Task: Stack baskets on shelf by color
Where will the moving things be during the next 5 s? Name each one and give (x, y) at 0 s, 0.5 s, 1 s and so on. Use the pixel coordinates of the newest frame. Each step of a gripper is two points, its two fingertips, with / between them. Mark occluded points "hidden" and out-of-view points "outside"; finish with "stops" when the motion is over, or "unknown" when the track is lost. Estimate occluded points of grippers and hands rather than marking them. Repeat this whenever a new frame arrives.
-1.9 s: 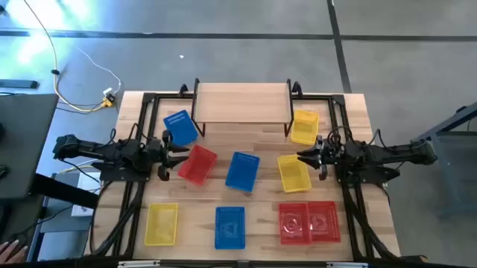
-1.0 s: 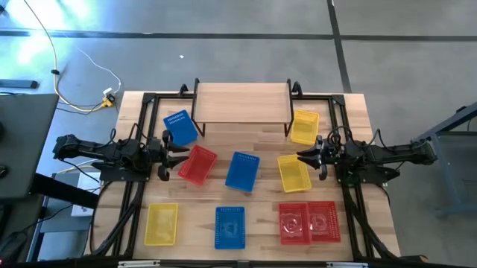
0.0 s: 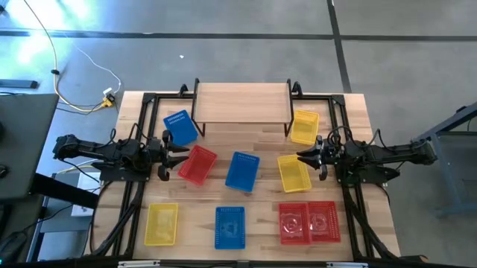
robot's right gripper: (297, 158)/(297, 155) (297, 158)/(297, 155) (297, 158)/(297, 155) (297, 158)/(296, 155) (300, 146)/(300, 144) (304, 139)/(304, 137) (297, 155)/(298, 152) (296, 178)/(297, 175) (295, 183)/(296, 179) (298, 184)/(298, 177) (298, 191)/(298, 184)

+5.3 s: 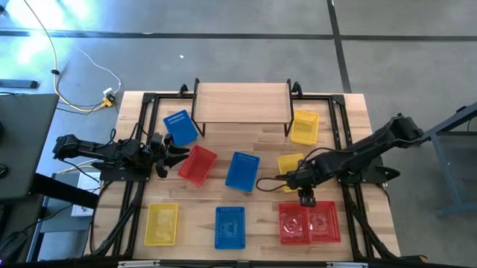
yellow plastic basket: (294, 173) (297, 171) (277, 162) (264, 136) (269, 101) (274, 96) (274, 101) stops
robot's left gripper: (190, 151)/(189, 156) (190, 151)/(189, 155) (190, 151)/(189, 155) (190, 151)/(189, 155) (190, 151)/(189, 155) (190, 151)/(189, 155) (190, 151)/(189, 155) (190, 151)/(189, 155) (189, 149)/(188, 154) (182, 141)/(182, 147) (178, 143)/(180, 149)
robot's right gripper: (299, 194)/(299, 186) (299, 191)/(299, 190) (282, 188)/(282, 188) (266, 159)/(266, 159) (272, 113)/(272, 113) (277, 116)/(277, 116) (277, 120)/(277, 120) (277, 120)/(278, 116) (279, 118)/(280, 113) (280, 110)/(282, 106) (275, 104)/(278, 100)

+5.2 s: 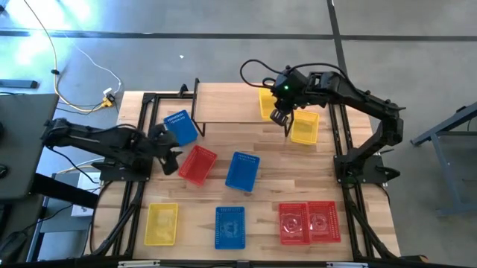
blue plastic basket: (180, 128) (180, 128) (180, 128) (181, 129) (179, 130) (173, 123) (165, 101) (188, 79) (204, 91) (210, 99) (210, 103)
robot's left gripper: (180, 146)/(183, 152) (180, 146)/(183, 151) (178, 141)/(181, 146) (176, 142)/(179, 147) (178, 146)/(178, 147) (172, 142)/(172, 142) (172, 120)/(172, 120) (187, 102)/(187, 102) (198, 110)/(198, 110) (202, 116)/(202, 116) (201, 118)/(202, 119)

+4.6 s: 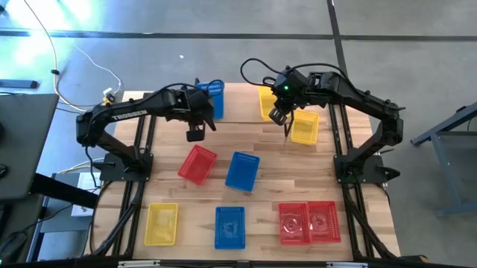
robot's left gripper: (201, 118)/(201, 118) (201, 118)/(201, 119) (202, 114)/(202, 119) (202, 120)/(202, 126) (202, 135)/(203, 141) (202, 153)/(203, 159) (201, 159)/(202, 165) (201, 158)/(202, 164) (201, 158)/(202, 164) (201, 157)/(202, 164) (202, 146)/(204, 152)
robot's right gripper: (275, 104)/(278, 100) (273, 107)/(276, 103) (269, 132)/(271, 128) (275, 170)/(277, 165) (287, 207)/(288, 202) (300, 233)/(301, 225) (302, 248)/(301, 239) (299, 248)/(298, 240) (296, 249)/(295, 241) (295, 248)/(295, 243) (292, 245)/(292, 245)

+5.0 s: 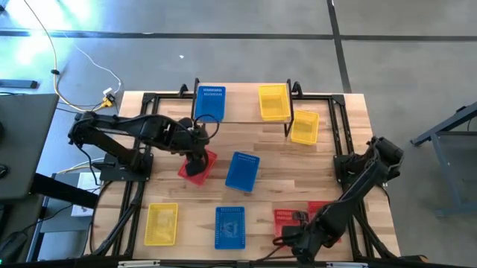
red plastic basket: (289, 229) (273, 205) (250, 164) (242, 123) (239, 100) stops
robot's left gripper: (202, 146)/(204, 152) (202, 133)/(204, 139) (199, 119)/(201, 125) (197, 117)/(199, 122) (197, 117)/(199, 122) (192, 117)/(194, 123) (190, 118)/(192, 123) (190, 118)/(192, 123) (192, 123)/(194, 129) (205, 142)/(205, 148) (214, 158)/(213, 164)
robot's right gripper: (292, 245)/(292, 245) (277, 220)/(277, 220) (252, 178)/(252, 178) (242, 138)/(242, 138) (241, 119)/(241, 119) (243, 117)/(243, 117) (243, 117)/(243, 117) (243, 118)/(243, 117) (242, 118)/(243, 113) (248, 110)/(250, 105) (257, 108)/(260, 103)

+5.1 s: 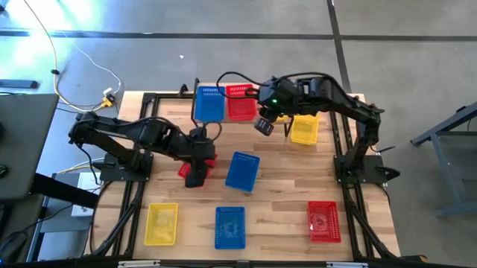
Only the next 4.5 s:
blue plastic basket: (242, 171) (242, 171) (242, 171) (242, 171) (242, 171) (243, 173) (244, 176) (244, 173) (231, 148) (215, 115)
robot's left gripper: (214, 160)/(213, 167) (227, 169)/(226, 179) (234, 181)/(232, 190) (233, 186)/(231, 193) (234, 187)/(232, 194) (233, 188)/(233, 189) (234, 188)/(233, 188) (231, 176)/(231, 176) (215, 157)/(215, 157) (201, 125)/(201, 125)
robot's right gripper: (259, 109)/(262, 104) (272, 107)/(275, 102) (278, 107)/(281, 102) stops

